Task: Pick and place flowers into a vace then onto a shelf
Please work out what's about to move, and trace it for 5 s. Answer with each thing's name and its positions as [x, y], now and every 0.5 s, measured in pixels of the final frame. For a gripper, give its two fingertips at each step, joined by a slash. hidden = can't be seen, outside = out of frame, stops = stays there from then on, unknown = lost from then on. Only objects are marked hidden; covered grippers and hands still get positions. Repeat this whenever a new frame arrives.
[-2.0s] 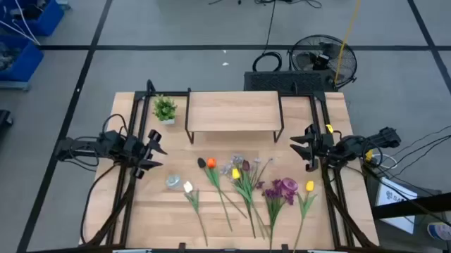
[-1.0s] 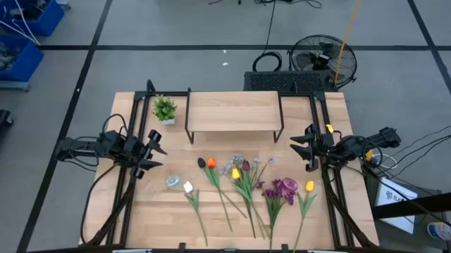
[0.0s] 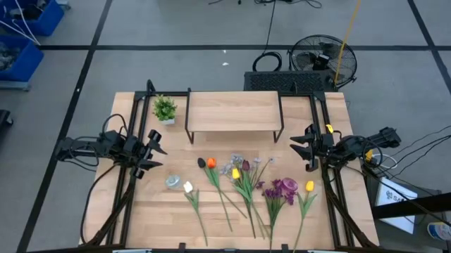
robot's left gripper: [167, 156]/[163, 165] [167, 156]/[163, 165] [167, 156]/[163, 165] [162, 140]/[155, 146] [158, 122]/[153, 127] [131, 112]/[123, 119] [180, 120]/[177, 129] [207, 135]/[207, 144] [207, 135]/[208, 144] [207, 135]/[208, 144] [183, 162]/[184, 170]
robot's right gripper: [289, 147]/[289, 141] [289, 147]/[289, 141] [298, 139]/[296, 135] [311, 124]/[307, 122] [316, 122]/[312, 120] [328, 125]/[322, 120] [275, 162]/[273, 156] [253, 169]/[255, 165] [244, 167]/[248, 164] [245, 168]/[247, 166] [243, 170]/[246, 167]

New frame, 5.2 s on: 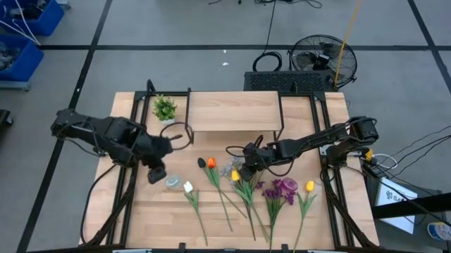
clear glass vase: [173, 183] [173, 183] [173, 183] [175, 184] [185, 177] [201, 146] [209, 115] [208, 112] [208, 114] [212, 119] [217, 126]
robot's left gripper: [162, 166]/[165, 174] [163, 172]/[166, 179] [167, 174]/[171, 180] [167, 174]/[170, 180] [178, 179]/[179, 180] [195, 128]/[195, 129] [203, 106]/[203, 107] [204, 106]/[204, 107] [203, 101]/[204, 108] [208, 103]/[208, 112] [205, 100]/[205, 110]
robot's right gripper: [242, 170]/[246, 166] [235, 169]/[238, 165] [228, 165]/[230, 160] stops

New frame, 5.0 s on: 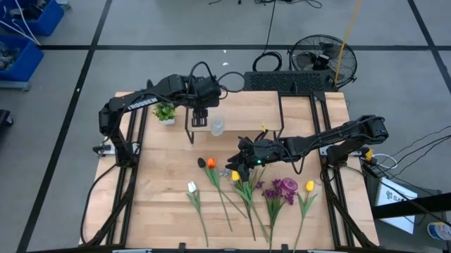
clear glass vase: [217, 126] [211, 145] hidden hidden [235, 144] [233, 149] [232, 155] [231, 160] [233, 161] [233, 162] [233, 165]
robot's left gripper: [205, 100]/[205, 110] [204, 87]/[205, 97] [204, 87]/[207, 97] [209, 119]/[211, 129] [221, 147]/[224, 157] [218, 159]/[224, 167] [223, 171]/[229, 179] [222, 172]/[228, 180] [221, 177]/[226, 186] [221, 176]/[226, 185] [219, 183]/[224, 191]
robot's right gripper: [225, 166]/[227, 161] [215, 138]/[217, 134] [213, 145]/[215, 141] [224, 162]/[225, 156] [248, 170]/[249, 164] [240, 165]/[241, 153] [232, 155]/[236, 144] [231, 166]/[234, 156] [229, 170]/[230, 159] [229, 165]/[228, 153] [230, 163]/[230, 153]

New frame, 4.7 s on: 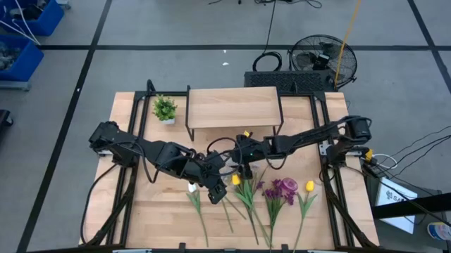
yellow tulip: [248, 203] [249, 207] [250, 210] stops
robot's left gripper: [220, 178]/[226, 187] [216, 186]/[221, 195] [216, 180]/[222, 188] [219, 182]/[225, 189] [223, 170]/[229, 178] [223, 168]/[229, 175] [219, 170]/[225, 178] [222, 168]/[228, 175] [222, 170]/[228, 176] [224, 168]/[229, 174] [229, 170]/[229, 170]
robot's right gripper: [229, 166]/[228, 155] [231, 164]/[231, 154] [233, 175]/[232, 164] [233, 171]/[234, 159] [241, 164]/[243, 154] [248, 161]/[252, 151] [265, 155]/[269, 145] [271, 149]/[276, 139] stops

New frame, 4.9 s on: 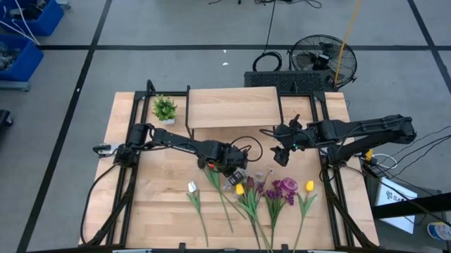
robot's left gripper: [228, 168]/[230, 170] [227, 170]/[230, 173] [226, 162]/[232, 170] [226, 160]/[232, 168] [226, 160]/[231, 168] [222, 162]/[227, 170] [225, 164]/[229, 172] [224, 166]/[229, 174] [223, 162]/[229, 168] [200, 144]/[206, 148] [224, 155]/[228, 157]
robot's right gripper: [271, 149]/[276, 139] [270, 149]/[275, 139] [267, 149]/[272, 139] [255, 154]/[260, 145] [247, 156]/[250, 150] [244, 159]/[248, 153] [247, 161]/[251, 155] [253, 159]/[256, 153] [265, 149]/[264, 144] [269, 148]/[267, 142] [268, 148]/[267, 142]

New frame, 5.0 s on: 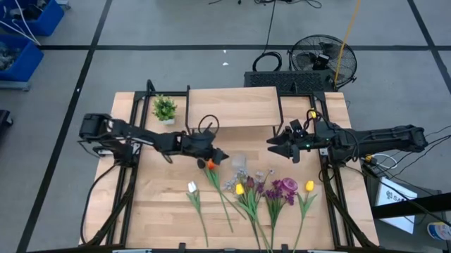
robot's left gripper: [224, 155]/[228, 157] [227, 158]/[232, 159] [227, 159]/[232, 159] [230, 159]/[235, 160] [230, 159]/[234, 159] [231, 156]/[235, 157] [231, 157]/[236, 157] [231, 159]/[235, 158] [230, 159]/[235, 159] [236, 162]/[240, 163] [241, 161]/[242, 161]
robot's right gripper: [268, 148]/[267, 142] [267, 148]/[266, 142] [267, 148]/[266, 142] [267, 148]/[266, 142] [264, 153]/[266, 149] [255, 165]/[258, 163] [250, 166]/[254, 164] [244, 167]/[248, 164] stops

